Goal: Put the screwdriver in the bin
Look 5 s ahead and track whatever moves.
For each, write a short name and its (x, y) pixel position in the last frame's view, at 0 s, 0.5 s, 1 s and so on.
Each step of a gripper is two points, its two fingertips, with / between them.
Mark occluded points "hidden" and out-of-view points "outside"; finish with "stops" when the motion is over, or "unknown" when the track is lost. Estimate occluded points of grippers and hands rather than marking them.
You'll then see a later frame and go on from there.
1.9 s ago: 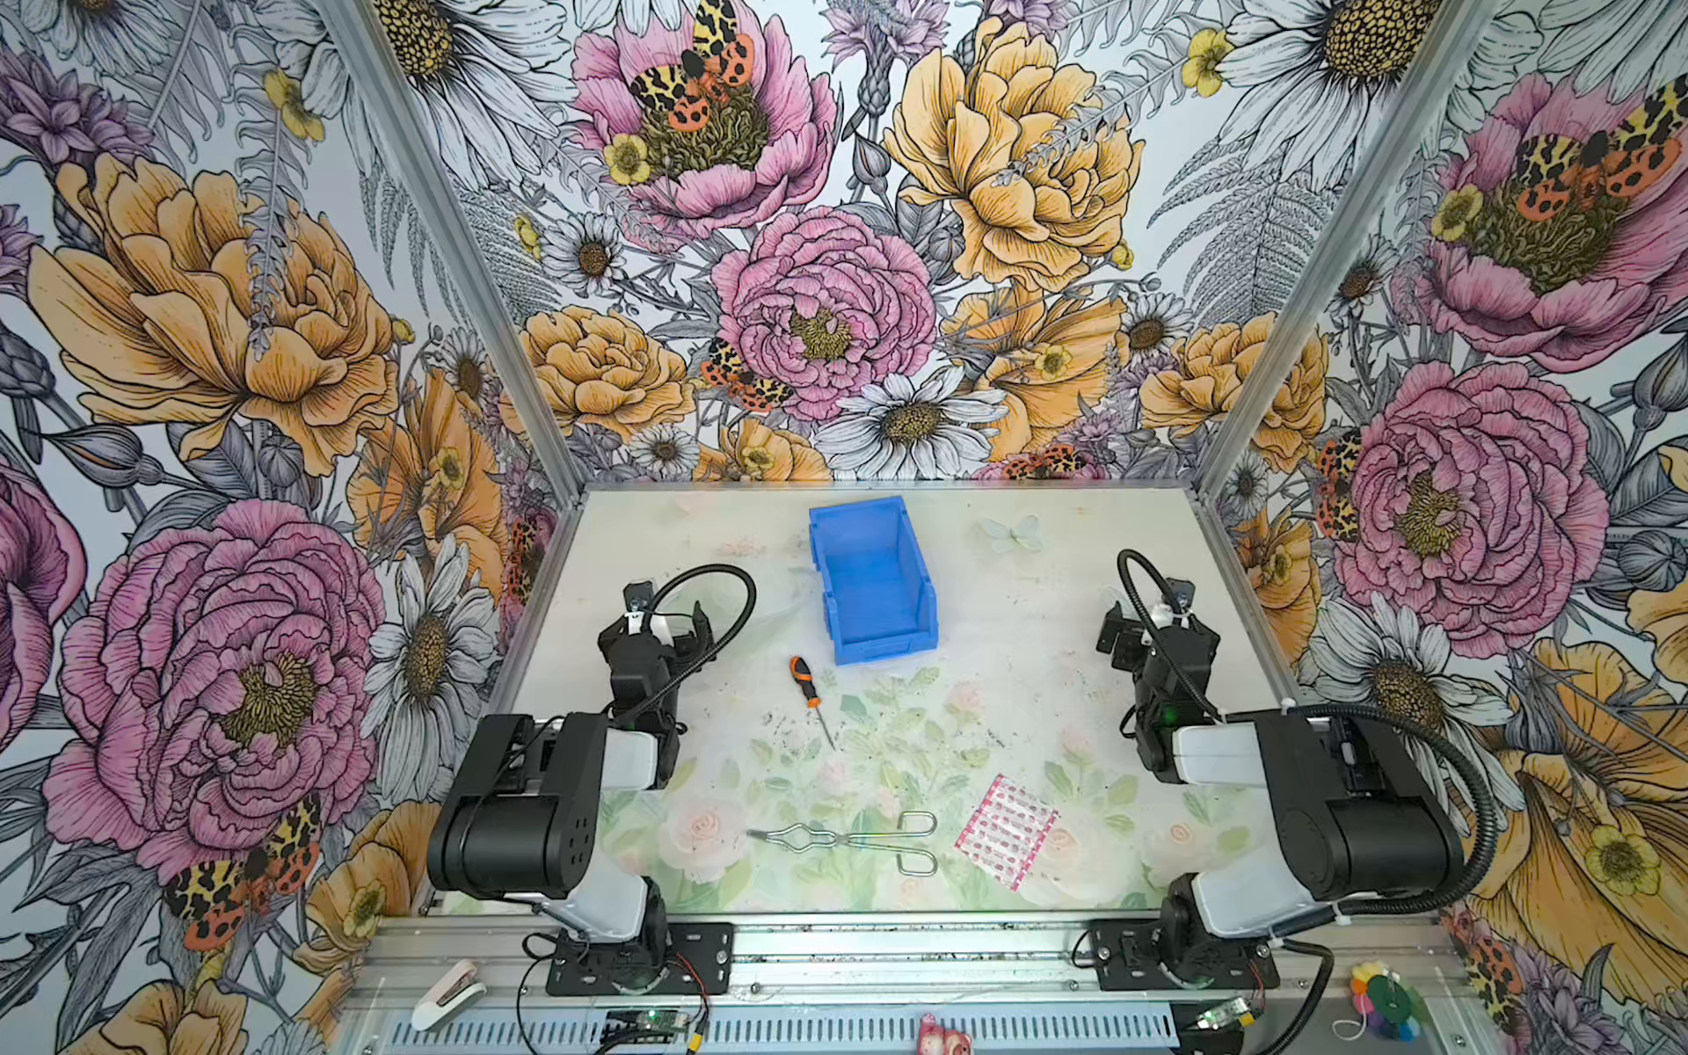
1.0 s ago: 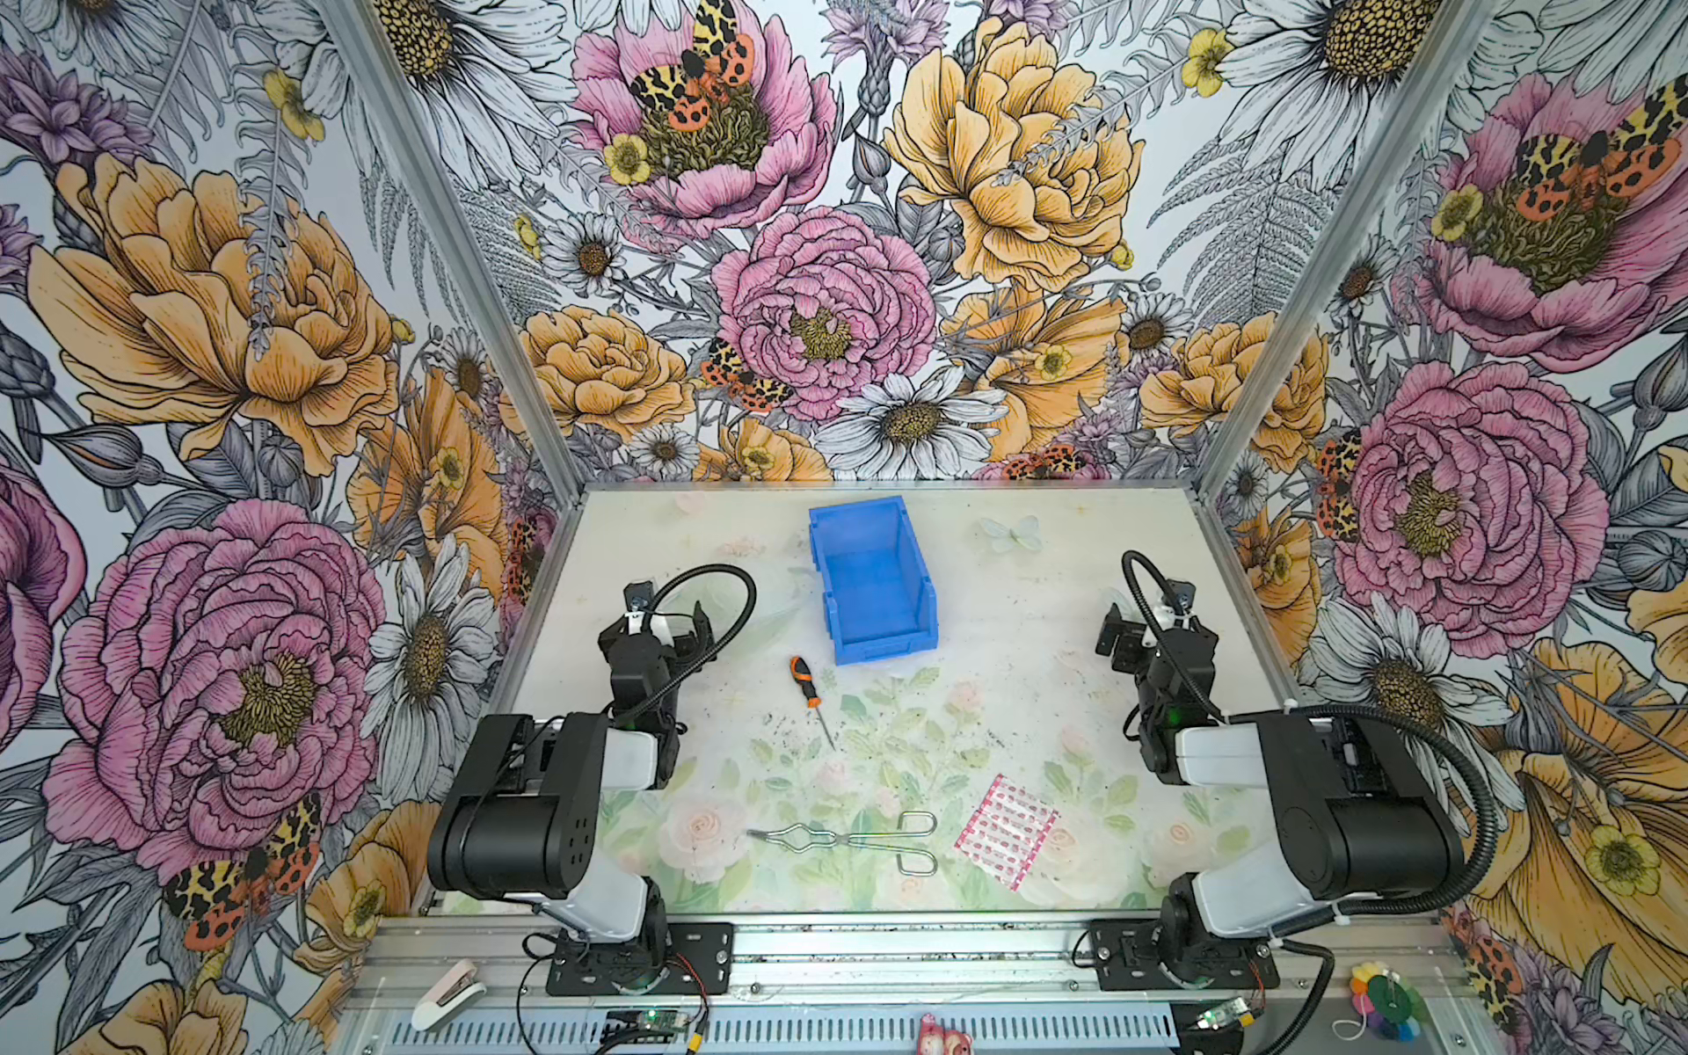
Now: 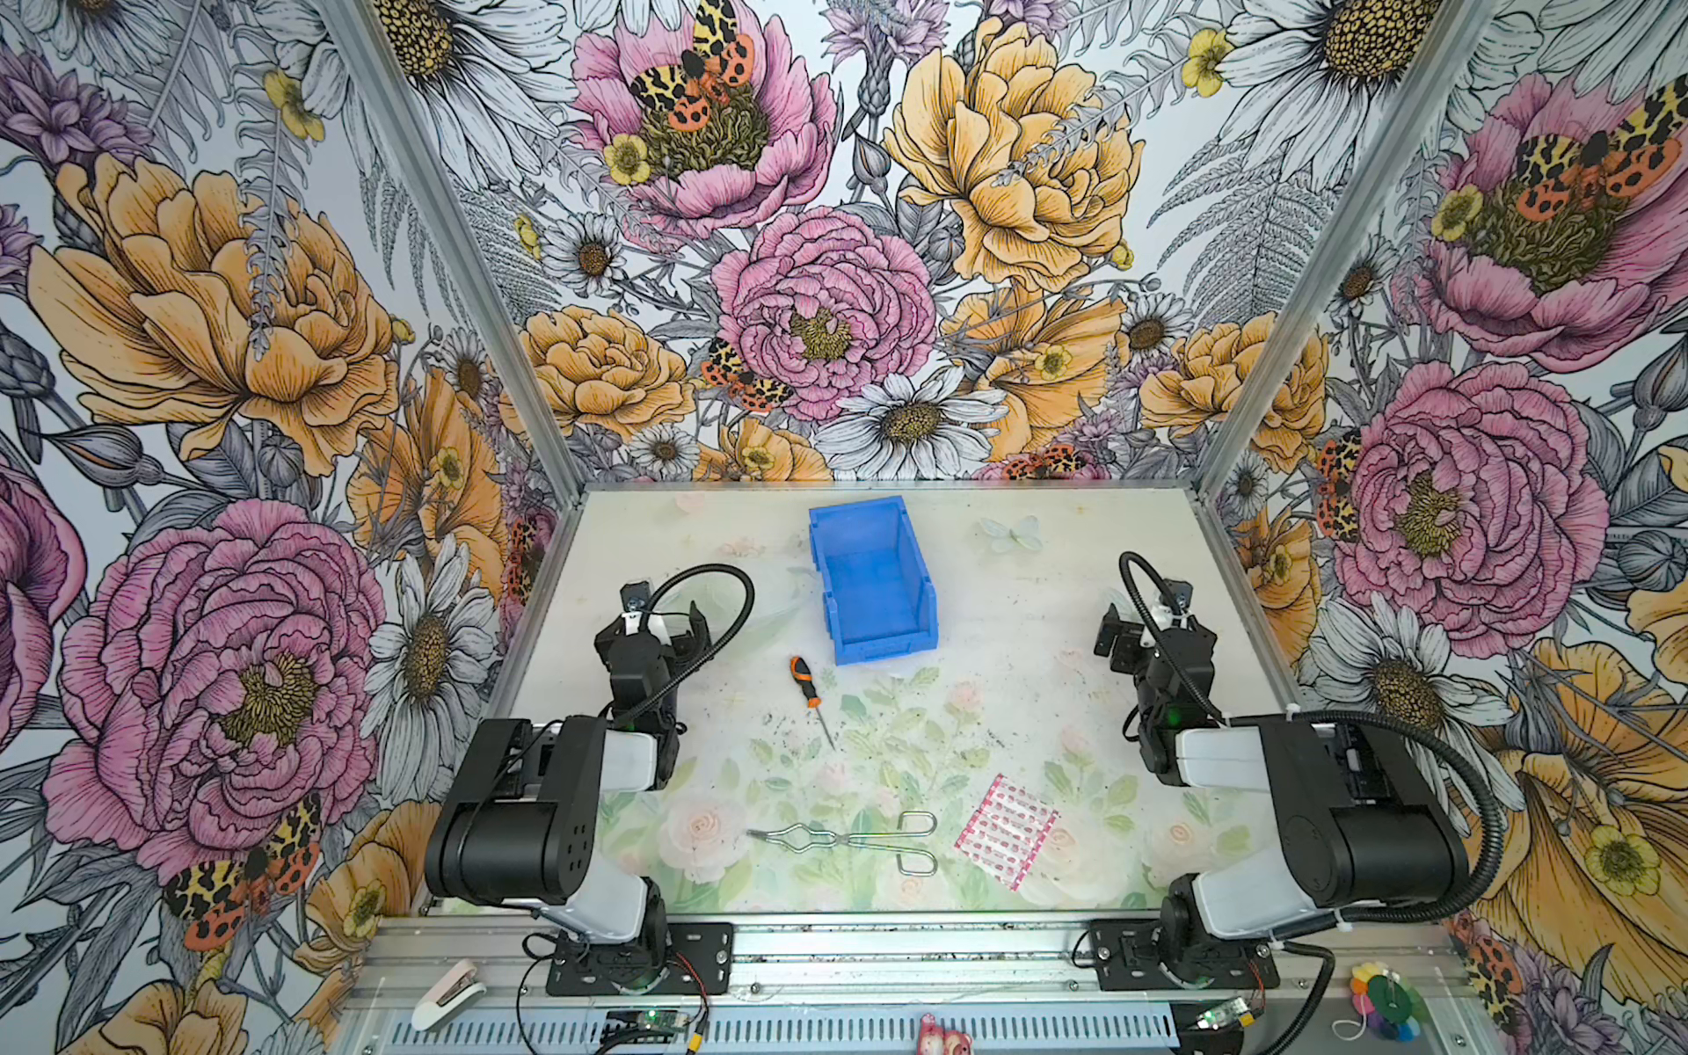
orange and black screwdriver: (812, 699) (812, 699) (812, 699) (812, 699) (812, 699) (812, 699) (812, 699) (807, 702) (799, 694) (826, 625) hidden
left gripper: (623, 617)/(694, 604) (612, 592)/(687, 575) (638, 593)/(710, 577) (744, 668)/(802, 652) (775, 692)/(831, 676) (778, 696)/(831, 680) (783, 694)/(828, 680) (791, 691)/(812, 683) (783, 683)/(805, 675) (819, 608)/(840, 600) (866, 574)/(887, 568)
right gripper: (1110, 607)/(1176, 615) (1096, 584)/(1164, 594) (1035, 626)/(1100, 618) (951, 709)/(1007, 685) (932, 740)/(987, 712) (925, 746)/(980, 717) (920, 749)/(976, 720) (923, 741)/(979, 712) (934, 725)/(992, 699) (958, 703)/(1017, 682) (964, 698)/(1022, 679)

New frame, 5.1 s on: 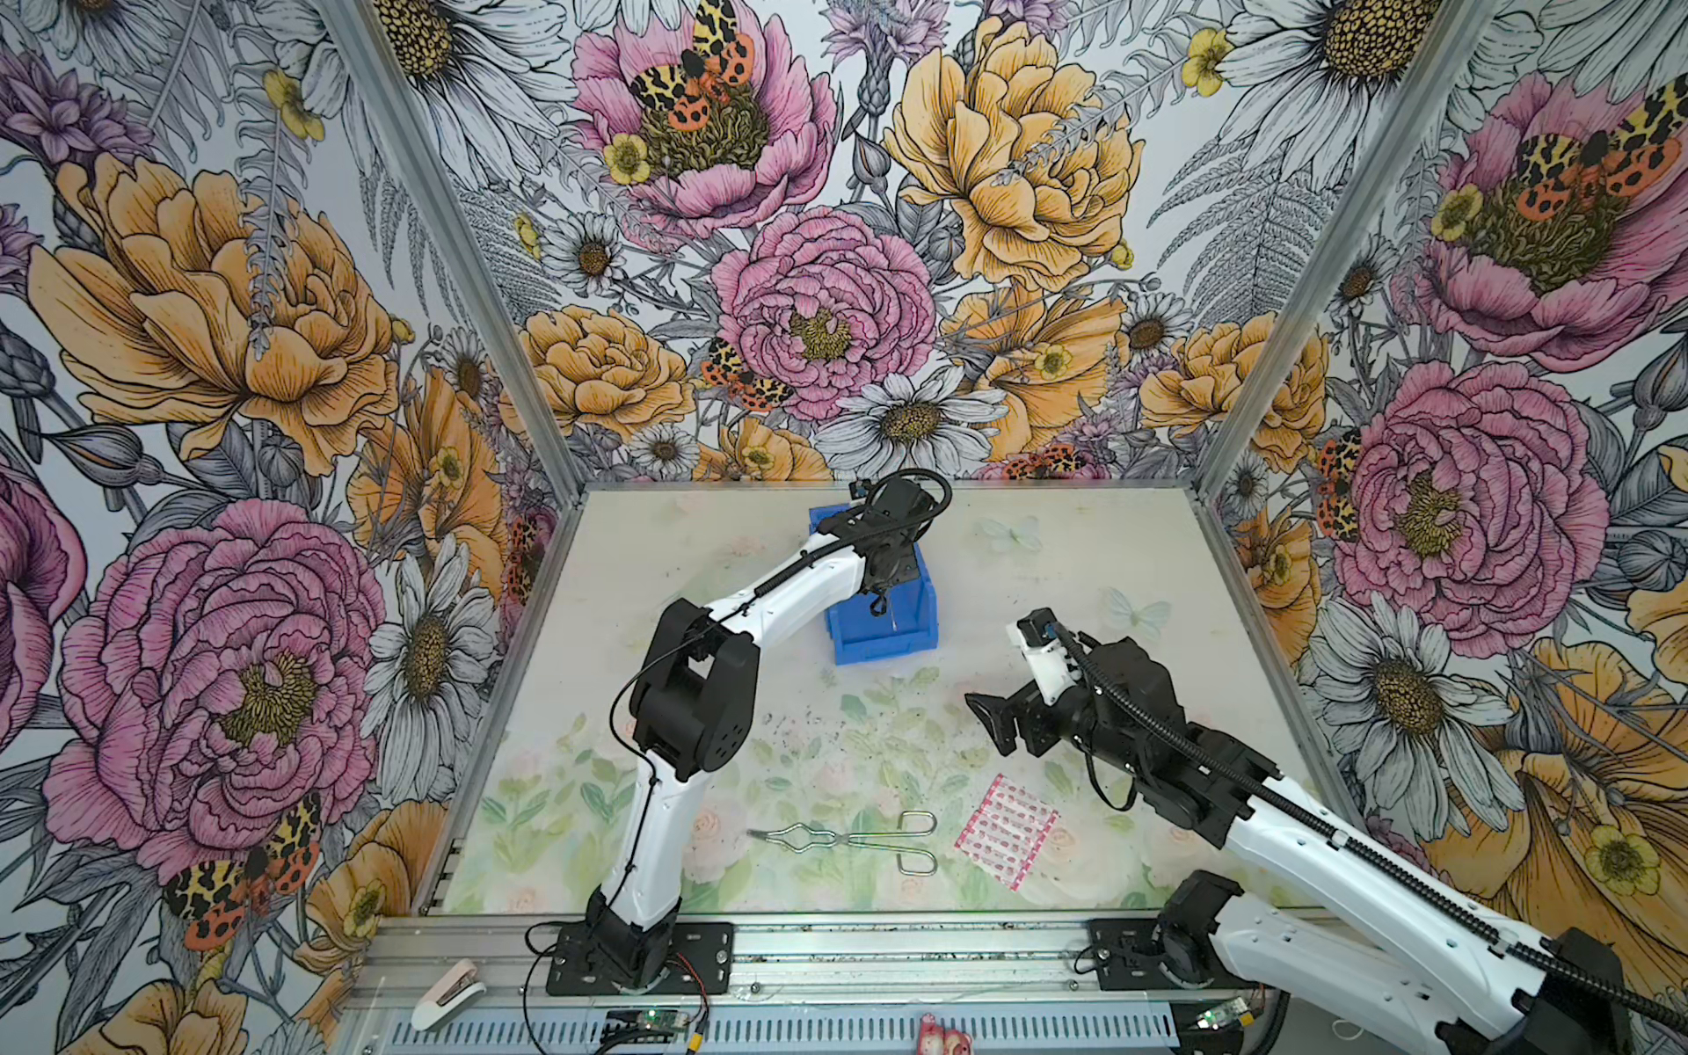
left gripper: (878, 564)/(899, 559) (876, 570)/(897, 564) (876, 583)/(897, 578) (868, 583)/(905, 575) (868, 570)/(911, 562) (862, 575)/(908, 567) (788, 614)/(842, 601) (673, 628)/(736, 618) (609, 630)/(684, 619) (611, 637)/(686, 623) (611, 653)/(684, 640)
right gripper: (965, 696)/(1023, 678) (963, 699)/(1021, 680) (960, 699)/(1021, 680) (963, 699)/(1021, 680) (969, 693)/(1030, 675) (979, 688)/(1042, 673) (980, 683)/(1044, 668) (1006, 645)/(1069, 640) (1100, 636)/(1163, 649) (1101, 646)/(1164, 656) (1102, 663)/(1166, 671)

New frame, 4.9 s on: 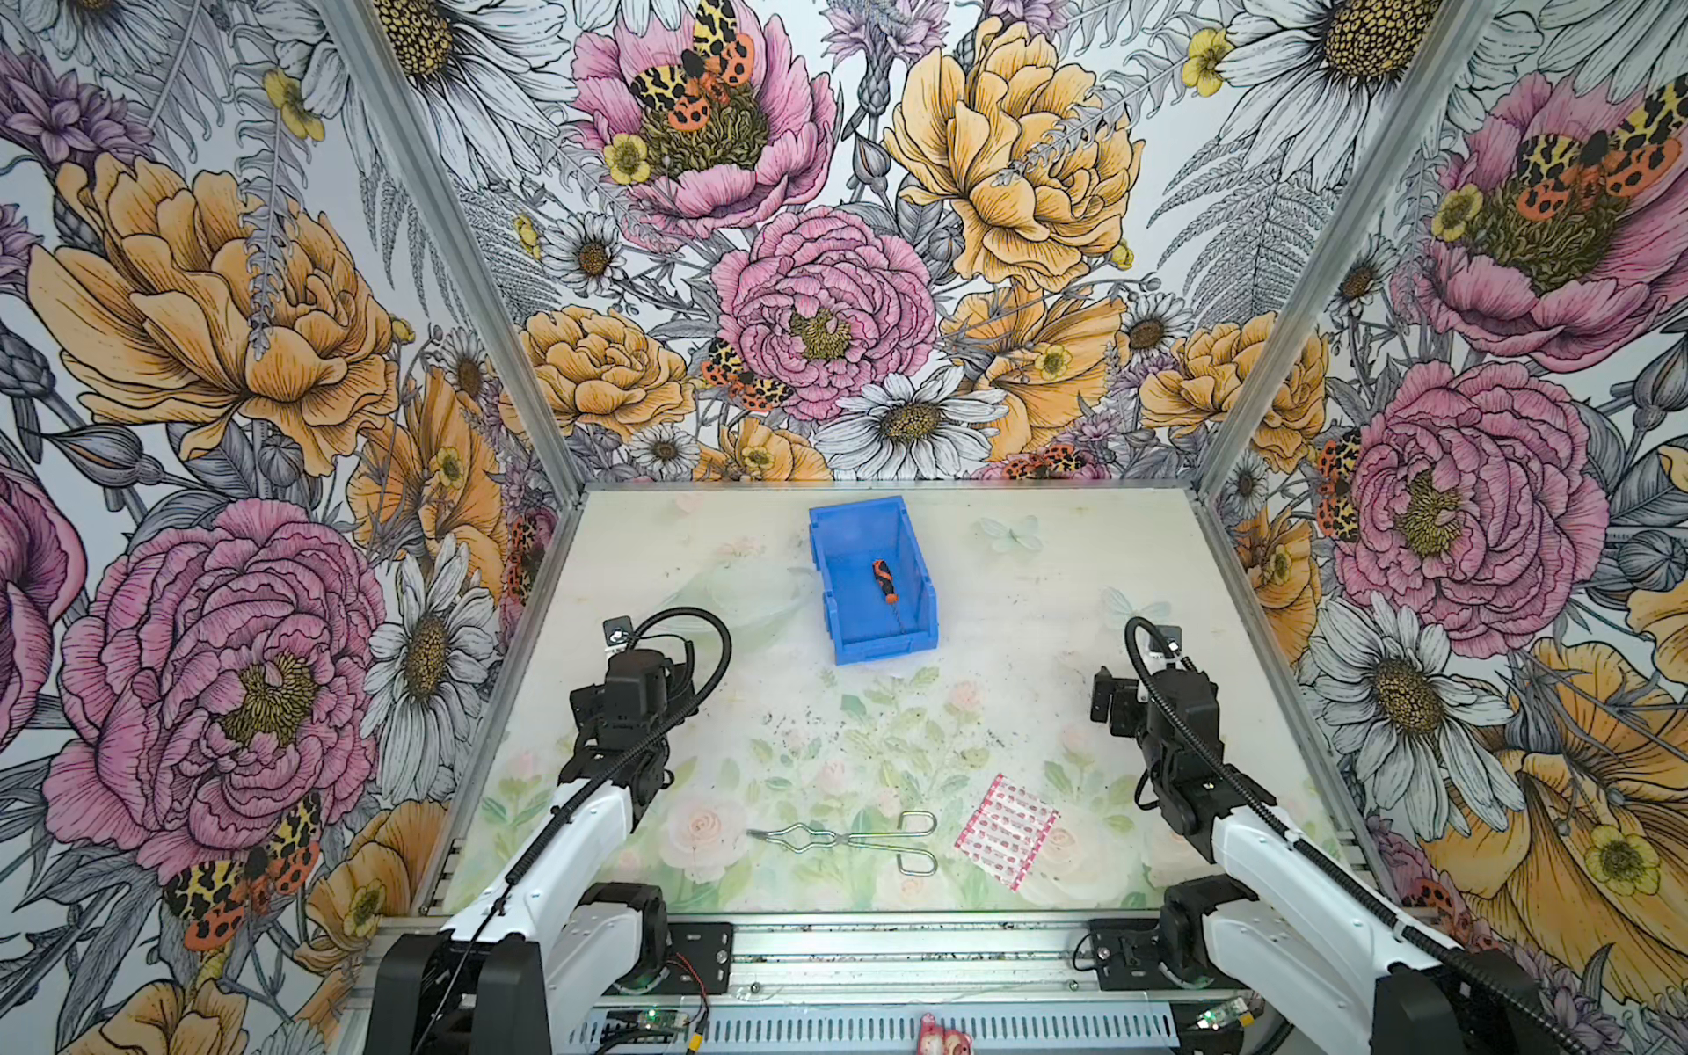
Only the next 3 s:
left gripper: (615, 654)/(688, 641) (601, 651)/(672, 638) (609, 632)/(678, 619) (604, 617)/(672, 601) (628, 616)/(696, 603) stops
right gripper: (1102, 667)/(1166, 675) (1102, 651)/(1166, 659) (1094, 616)/(1157, 621) stops

